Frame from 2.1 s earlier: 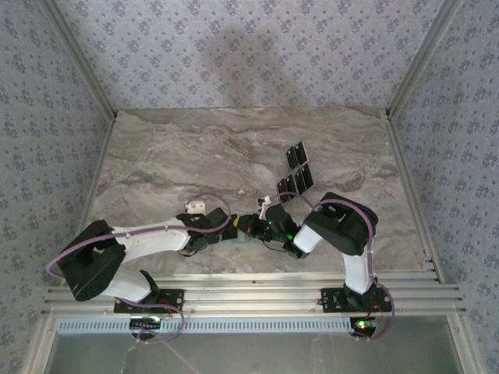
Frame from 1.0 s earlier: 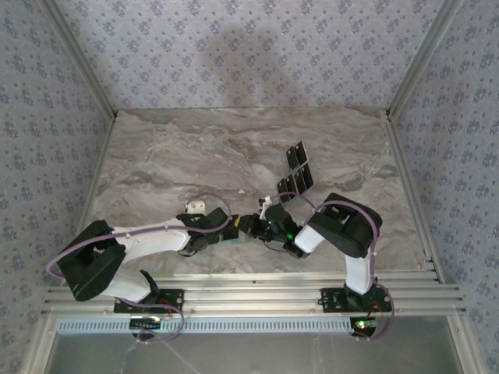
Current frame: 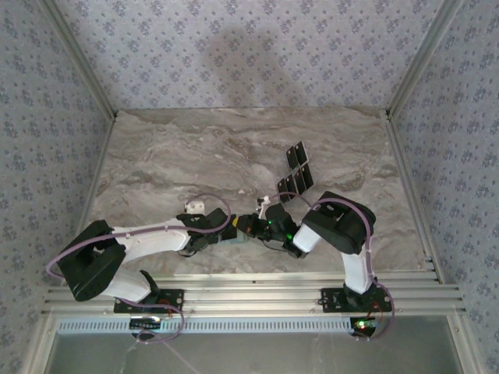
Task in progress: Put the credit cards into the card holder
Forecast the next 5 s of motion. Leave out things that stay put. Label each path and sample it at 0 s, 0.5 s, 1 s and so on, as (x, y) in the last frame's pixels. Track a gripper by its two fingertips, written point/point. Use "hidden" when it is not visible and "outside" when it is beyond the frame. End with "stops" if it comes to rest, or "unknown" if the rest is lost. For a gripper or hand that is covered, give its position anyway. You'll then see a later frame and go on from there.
robot's left gripper: (178, 231)/(206, 229) (178, 231)/(206, 229) (178, 231)/(206, 229) (178, 231)/(206, 229) (178, 231)/(206, 229) (178, 231)/(206, 229) (175, 231)/(203, 230) (160, 232)/(189, 226) (160, 240)/(188, 234) stops
robot's right gripper: (234, 222)/(235, 222) (236, 222)/(236, 222) (234, 222)/(234, 222) (233, 222)/(233, 223) (231, 223)/(231, 223) (229, 223)/(230, 223) (227, 217)/(236, 221) (233, 212)/(234, 212) (237, 226)/(238, 226) (231, 225)/(231, 225) (223, 227)/(224, 227)

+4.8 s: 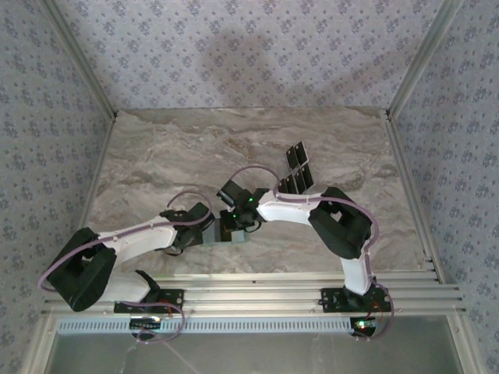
green card holder with clear sleeves: (224, 231) (224, 231) (224, 231) (233, 227) (239, 224) stops
black credit card: (223, 230) (219, 231) (218, 230) (226, 226) stops
robot's left gripper: (163, 240)/(191, 235) (163, 240)/(191, 235) (163, 239)/(191, 235) (164, 237)/(192, 235) (176, 231)/(204, 229) (185, 225)/(213, 222) (183, 229)/(211, 226) stops
robot's right gripper: (227, 227)/(228, 227) (218, 228)/(219, 228) (229, 226)/(230, 226) (247, 223)/(248, 223) (247, 224)/(247, 224) (243, 221)/(243, 221) (242, 223)/(243, 223) (237, 222)/(238, 222) (239, 223)/(239, 222) (246, 223)/(247, 223) (237, 221)/(238, 221)

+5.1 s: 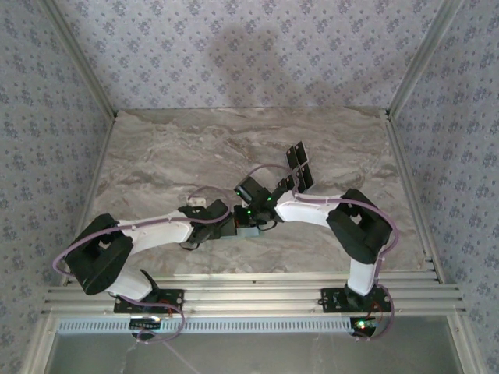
robot's left gripper: (182, 229)/(209, 227) (181, 230)/(209, 227) (181, 230)/(209, 227) (181, 226)/(210, 223) (185, 227)/(213, 224) (188, 227)/(215, 225) (188, 227)/(215, 224) (195, 225)/(224, 223) (207, 228)/(235, 229) stops
robot's right gripper: (237, 222)/(238, 222) (238, 225)/(238, 225) (235, 226)/(235, 226) (242, 211)/(252, 210) (242, 214)/(252, 213) (242, 219)/(252, 217) (237, 219)/(247, 219) (235, 218)/(245, 219) (235, 218)/(245, 219) (236, 218)/(247, 219) (242, 219)/(253, 220)

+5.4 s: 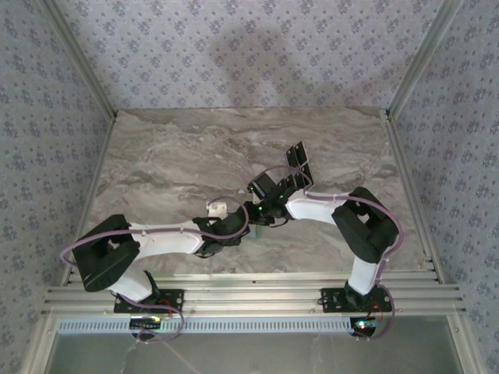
black credit card: (284, 190) (284, 190) (284, 190) (284, 190) (284, 190) (284, 190) (284, 190) (283, 190) (282, 187) (280, 183) (274, 184)
robot's left gripper: (204, 230)/(232, 230) (193, 226)/(222, 224) (180, 230)/(209, 225) (178, 228)/(207, 223) (180, 221)/(208, 217) stops
robot's right gripper: (239, 220)/(250, 221) (225, 215)/(236, 216) (212, 221)/(223, 221) (237, 193)/(249, 192) (279, 193)/(289, 190) (283, 191)/(292, 188) (281, 191)/(288, 189) (280, 190)/(286, 189) (281, 190)/(286, 188) (283, 188)/(283, 188) (278, 174)/(279, 174)

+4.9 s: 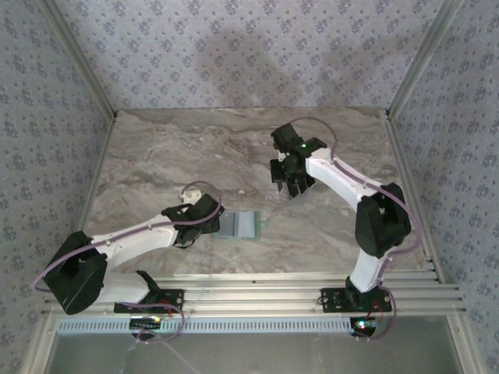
black credit card: (278, 179) (261, 201) (248, 215) (244, 216) (242, 218) (241, 219) stops
robot's right gripper: (280, 177)/(281, 177) (261, 205)/(262, 205) (252, 215)/(253, 216) (248, 216)/(248, 216) (247, 218)/(247, 218) stops

